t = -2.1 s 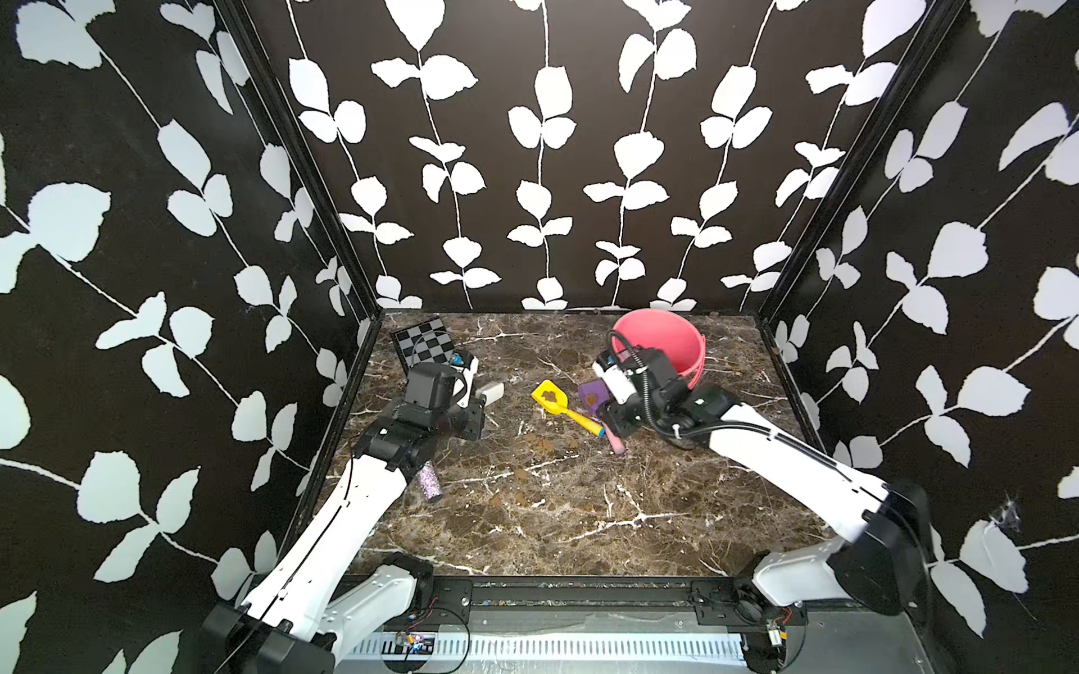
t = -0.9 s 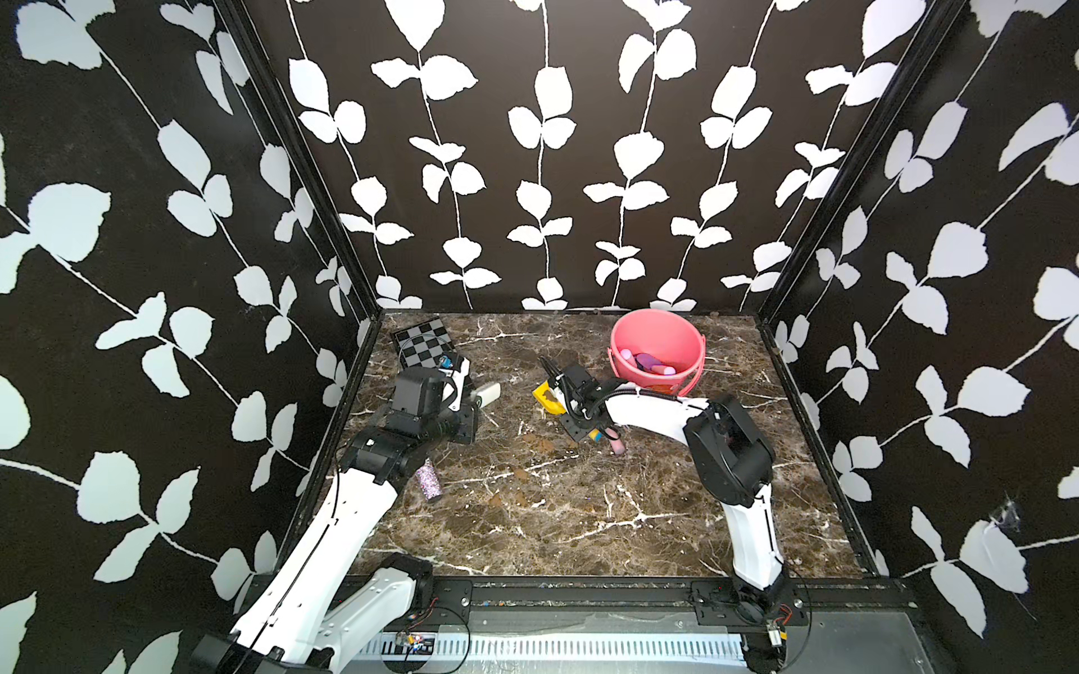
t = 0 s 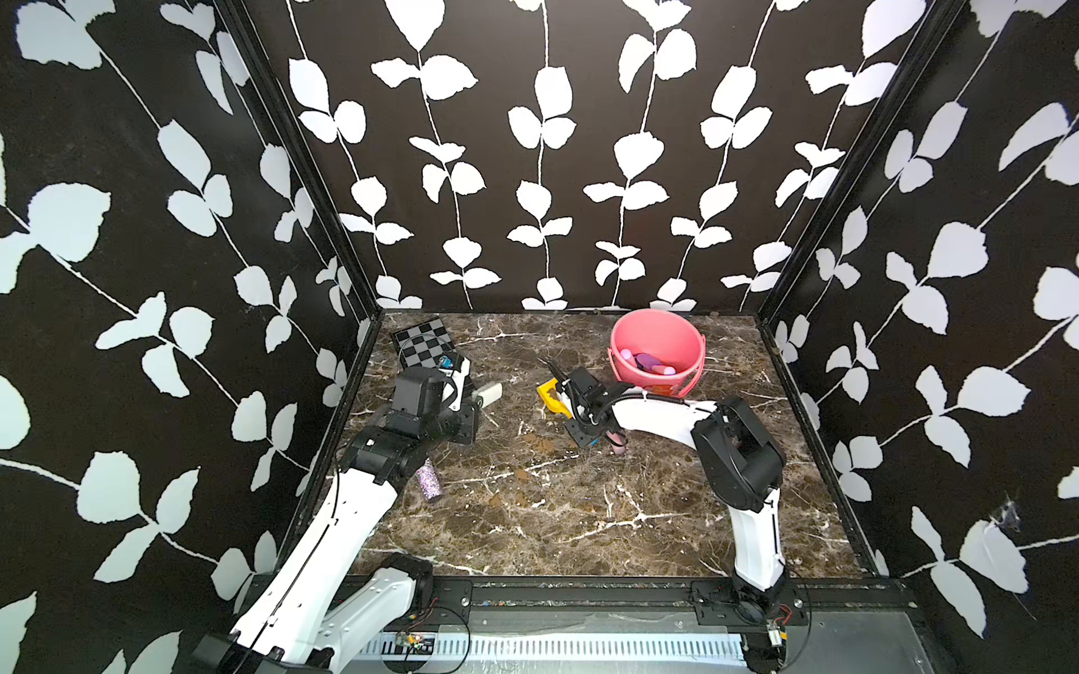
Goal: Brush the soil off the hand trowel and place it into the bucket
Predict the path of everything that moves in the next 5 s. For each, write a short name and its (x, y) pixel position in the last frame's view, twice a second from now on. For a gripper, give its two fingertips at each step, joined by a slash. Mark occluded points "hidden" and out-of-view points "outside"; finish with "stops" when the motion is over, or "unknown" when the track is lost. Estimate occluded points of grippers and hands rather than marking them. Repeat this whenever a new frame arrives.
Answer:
white brush with green handle: (477, 403) (492, 399) (526, 408) (532, 406) (532, 401) (527, 398) (517, 400) (513, 403) (513, 407) (506, 400) (511, 412)
robot's left gripper: (473, 407)/(476, 408) (486, 406)/(489, 406) (513, 414)/(515, 413) (530, 417)/(532, 416) (514, 403)/(516, 402) (529, 416)/(531, 416) (507, 412)/(509, 411) (525, 418)/(527, 417) (511, 418)/(512, 416) (495, 406)/(497, 405) (500, 413)/(502, 414)
robot's right gripper: (578, 433)/(585, 429) (583, 424)/(589, 420) (581, 431)/(588, 428) (575, 435)/(582, 432) (584, 444)/(590, 440) (585, 447)/(592, 443) (586, 453)/(593, 448) (584, 450)/(590, 445) (581, 449)/(587, 445) (584, 448)/(590, 444) (600, 434)/(606, 432)

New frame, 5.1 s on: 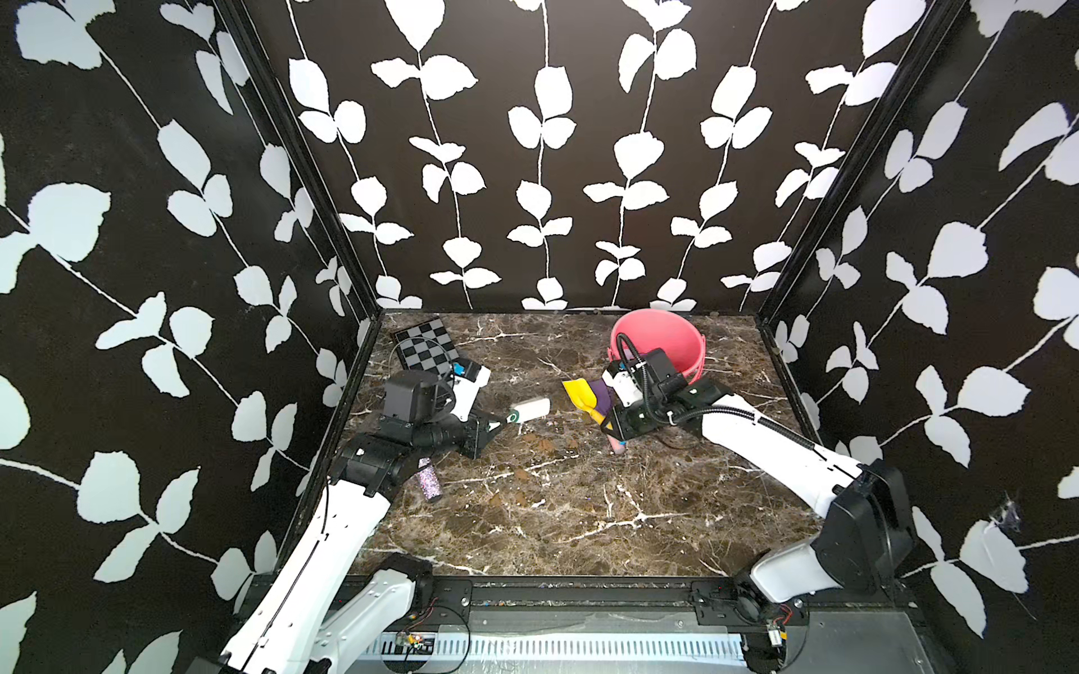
yellow trowel with blue tip: (593, 409) (588, 407) (572, 428) (574, 436) (572, 439) (576, 446) (578, 448) (582, 449) (584, 452) (585, 455) (602, 398)
white brush with green handle: (513, 416) (522, 441) (535, 449) (536, 444) (536, 447) (524, 445) (527, 447) (523, 442) (516, 439) (511, 440) (503, 411)
robot's left gripper: (502, 420)/(504, 421) (511, 445)/(512, 448) (539, 453)/(539, 457) (534, 442)/(534, 446) (535, 451)/(535, 455) (519, 443)/(519, 447) (526, 450)/(525, 453) (513, 436)/(512, 440) (528, 451)/(527, 455) (506, 440)/(505, 443) (497, 416)/(498, 420)
robot's right gripper: (601, 429)/(608, 427) (600, 420)/(605, 420) (582, 445)/(586, 447) (581, 451)/(586, 452) (586, 450)/(590, 452) (591, 460)/(596, 461) (592, 461)/(597, 462) (598, 472)/(603, 472) (595, 463)/(600, 464) (601, 471)/(606, 470) (616, 422)/(620, 422)

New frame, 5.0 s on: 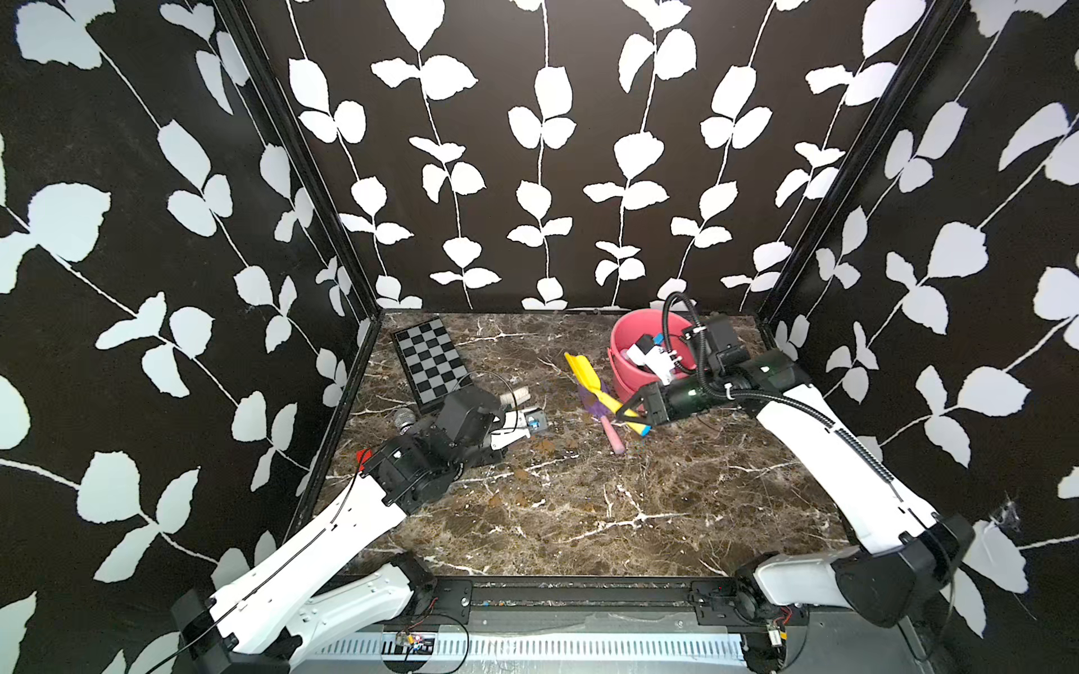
yellow trowel with blue tip: (604, 394) (664, 322) (675, 328) (670, 333) (665, 338) (665, 342) (660, 358) (651, 362) hidden (647, 361) (647, 361)
white brush with green handle: (502, 409) (524, 411) (528, 413) (529, 413) (529, 413) (529, 413) (526, 411) (520, 409) stops
robot's left gripper: (498, 414)/(500, 418) (518, 414)/(520, 417) (521, 414)/(523, 416) (523, 413)/(526, 416) (524, 413)/(526, 416) (524, 413)/(526, 416) (519, 414)/(522, 416) (514, 414)/(517, 416) (505, 409)/(508, 410) stops
robot's right gripper: (618, 415)/(623, 415) (669, 349)/(676, 348) (693, 350)/(702, 348) (678, 349)/(686, 346) (672, 357)/(680, 354) (674, 364)/(681, 362) (666, 363)/(678, 359) (667, 349)/(683, 345) (624, 424)/(641, 414) (599, 449)/(622, 439) (602, 445)/(617, 441)

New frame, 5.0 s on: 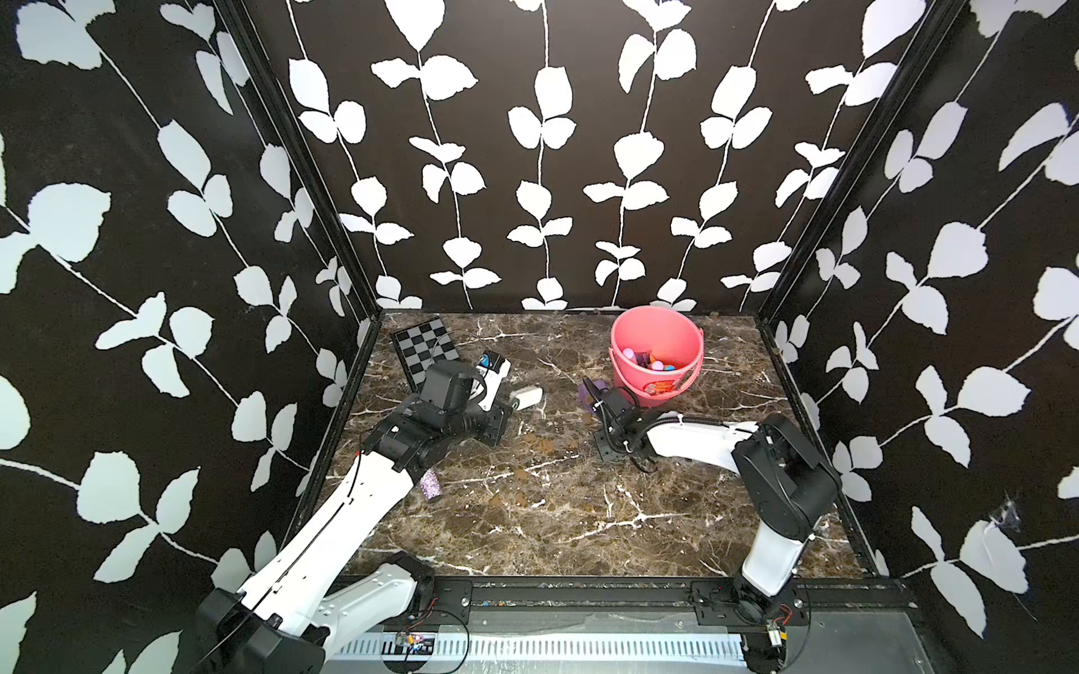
purple trowel with pink handle: (600, 413) (600, 415) (597, 392) (589, 403) (587, 415) (585, 426) stops
white brush with green handle: (514, 406) (511, 404) (532, 400) (543, 410) stops
robot's left gripper: (506, 408)/(509, 409) (505, 408)/(508, 409) (519, 403)/(522, 404) (538, 419)/(541, 419) (529, 413)/(531, 412) (535, 419)/(537, 418) (520, 418)/(522, 417) (525, 420)/(527, 419) (534, 427)/(535, 426) (517, 409)/(518, 408) (533, 429)/(534, 427)

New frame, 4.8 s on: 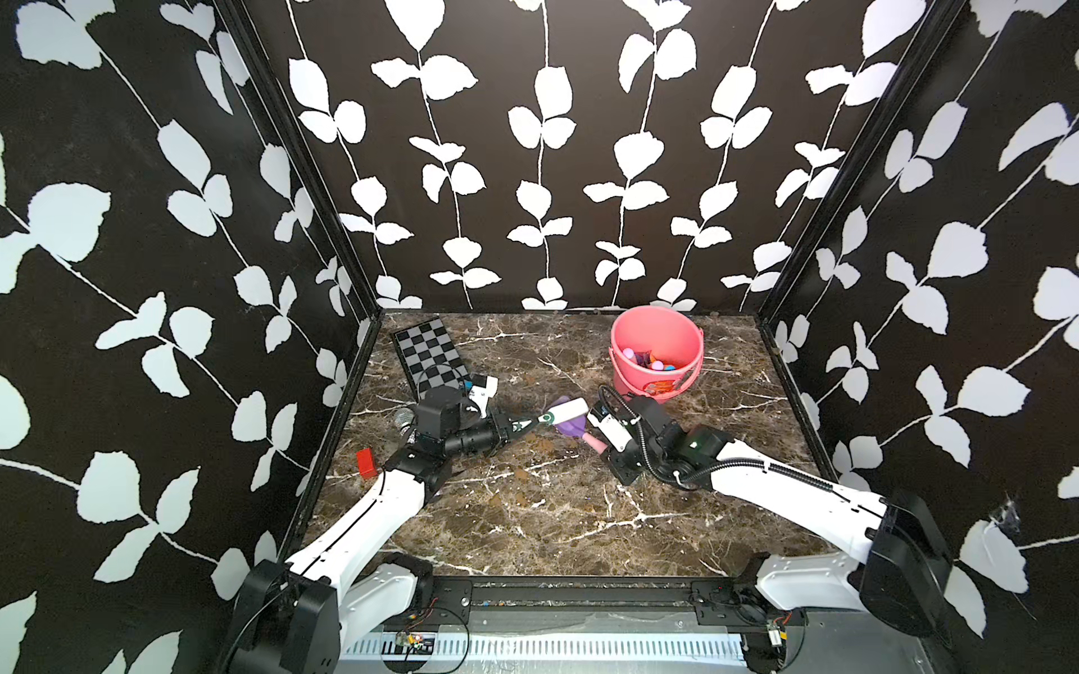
purple trowel with pink handle: (583, 433) (583, 435) (592, 417) (588, 407) (569, 427) (566, 435) (568, 434) (570, 433) (572, 436) stops
white brush with green handle: (548, 418) (529, 415) (500, 390) (514, 416) (543, 453) stops
robot's left gripper: (534, 422)/(535, 420) (519, 419)/(520, 417) (497, 397)/(498, 395) (502, 424)/(504, 426) (540, 462)/(542, 466) (540, 456)/(541, 460) (529, 450)/(530, 454) (538, 461)/(539, 465) (544, 452)/(544, 456) (529, 442)/(529, 446) (544, 451)/(544, 455)
robot's right gripper: (601, 458)/(608, 452) (603, 458)/(610, 452) (609, 453)/(616, 448) (613, 416)/(619, 415) (584, 444)/(589, 445) (579, 455)/(584, 455) (585, 450)/(590, 450) (586, 450)/(591, 451) (588, 454)/(593, 454) stops

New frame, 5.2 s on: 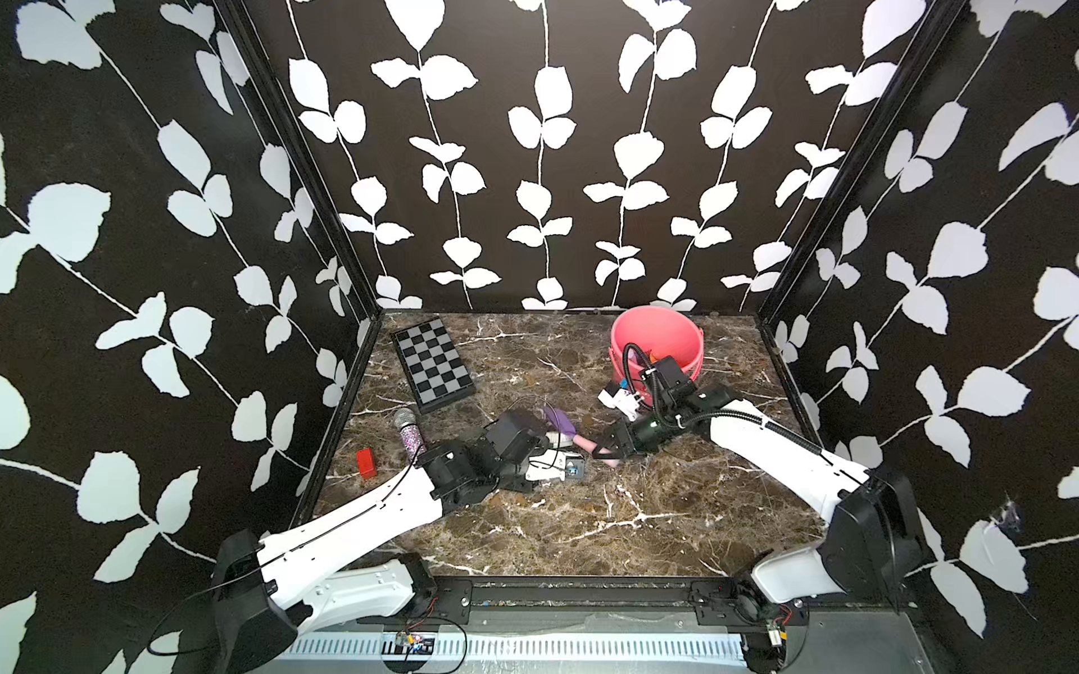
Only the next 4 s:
purple trowel with pink handle: (580, 440) (583, 443) (582, 447) (583, 448) (583, 450) (587, 441) (591, 431) (595, 422) (640, 362)
white brush with green handle: (543, 448) (525, 443) (524, 443) (523, 444) (523, 445) (520, 439) (516, 433) (513, 427) (532, 412)
robot's left gripper: (539, 447)/(539, 451) (533, 453)/(533, 456) (527, 443)/(526, 446) (532, 452)/(531, 455) (524, 447)/(523, 450) (528, 457)/(527, 460) (523, 451)/(522, 454) (508, 432)/(509, 436) (528, 419)/(531, 422)
robot's right gripper: (594, 456)/(599, 457) (595, 457)/(600, 458) (600, 466)/(606, 467) (602, 461)/(607, 462) (600, 468)/(605, 469) (598, 460)/(603, 461) (603, 472)/(608, 472) (613, 446)/(618, 447) (651, 380)/(658, 379)

